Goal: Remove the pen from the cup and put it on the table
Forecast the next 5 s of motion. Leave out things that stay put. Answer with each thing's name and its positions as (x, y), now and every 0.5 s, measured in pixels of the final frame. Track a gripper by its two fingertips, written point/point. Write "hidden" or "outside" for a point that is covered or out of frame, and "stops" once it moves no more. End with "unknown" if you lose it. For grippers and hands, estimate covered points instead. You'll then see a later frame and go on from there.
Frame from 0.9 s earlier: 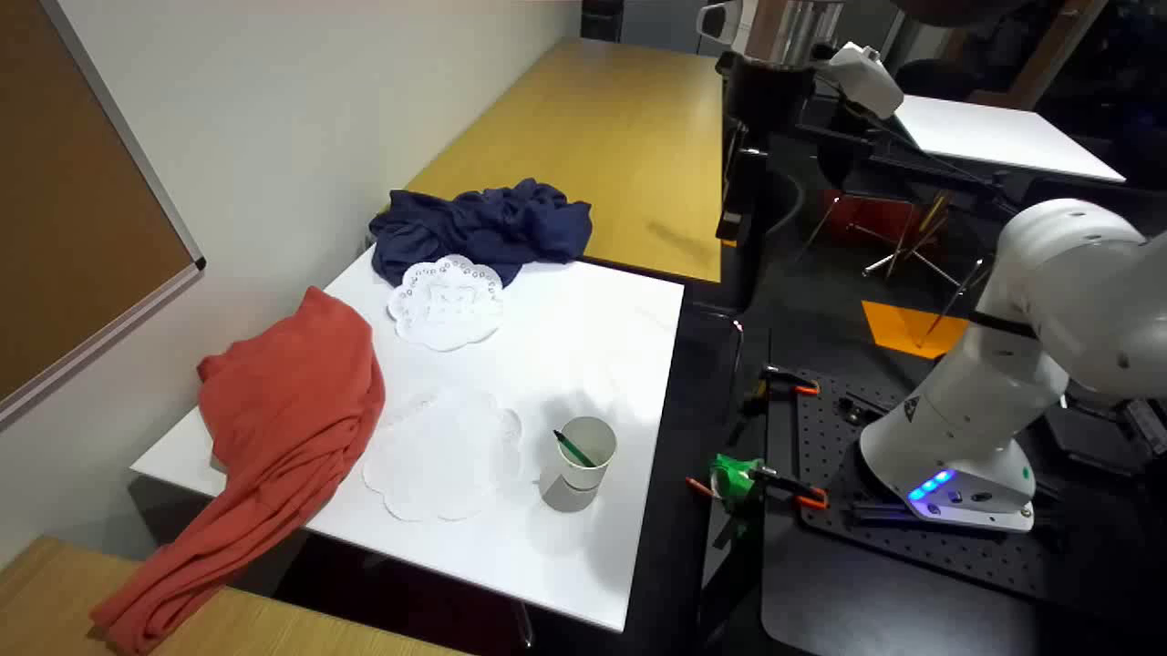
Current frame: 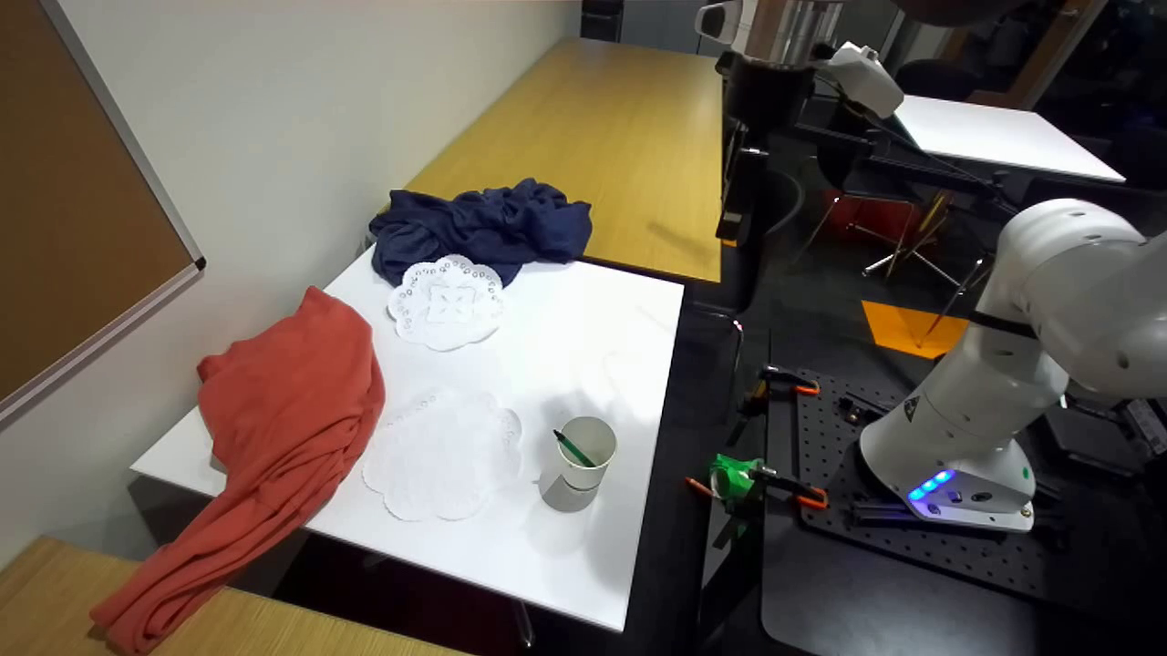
gripper: (725, 200)/(722, 235) (700, 215)/(708, 251) (668, 270)/(683, 313) (656, 326)/(667, 374) (627, 366)/(630, 418) (609, 382)/(609, 435) (610, 379)/(609, 431) (610, 392)/(606, 433) (603, 417)/(600, 442) (591, 428)/(588, 451) (575, 433)/(572, 451)

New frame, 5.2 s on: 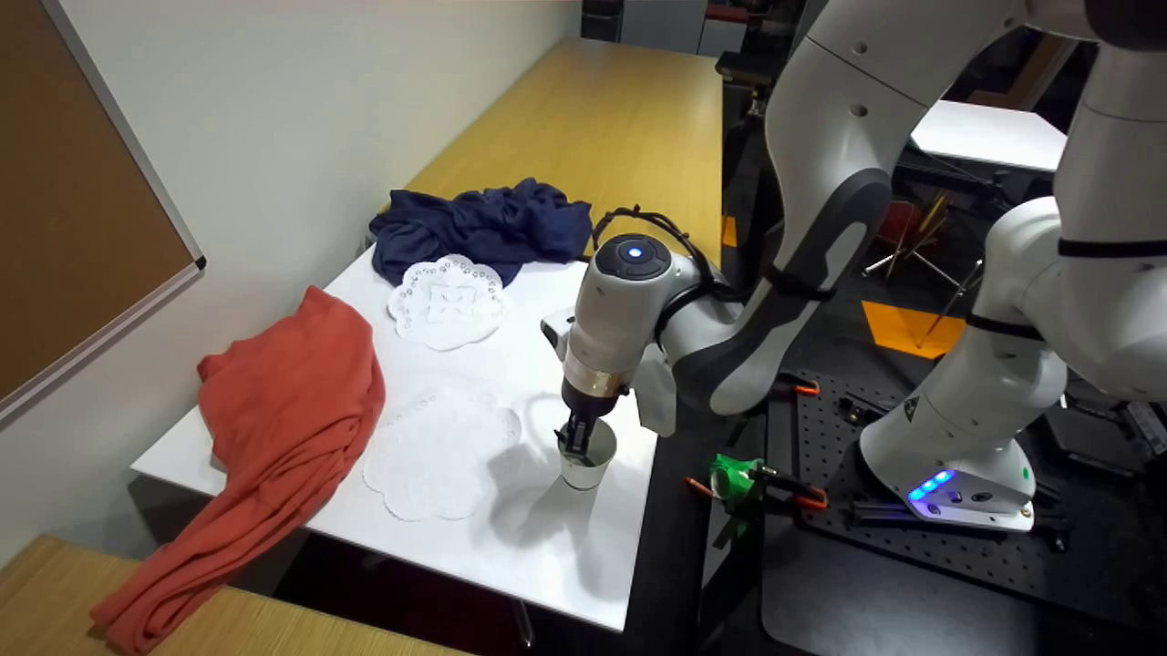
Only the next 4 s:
green pen: (574, 448) (575, 447) (582, 431) (583, 382) (580, 342) (575, 308) (564, 350) (560, 380) (556, 397)
gripper: (573, 434)/(569, 453) (570, 445)/(569, 451) (574, 422)/(573, 429) (578, 371)/(577, 378) (584, 304)/(583, 311) (567, 299)/(566, 305) (554, 345)/(554, 351) (557, 357)/(555, 371) (552, 333)/(548, 373)

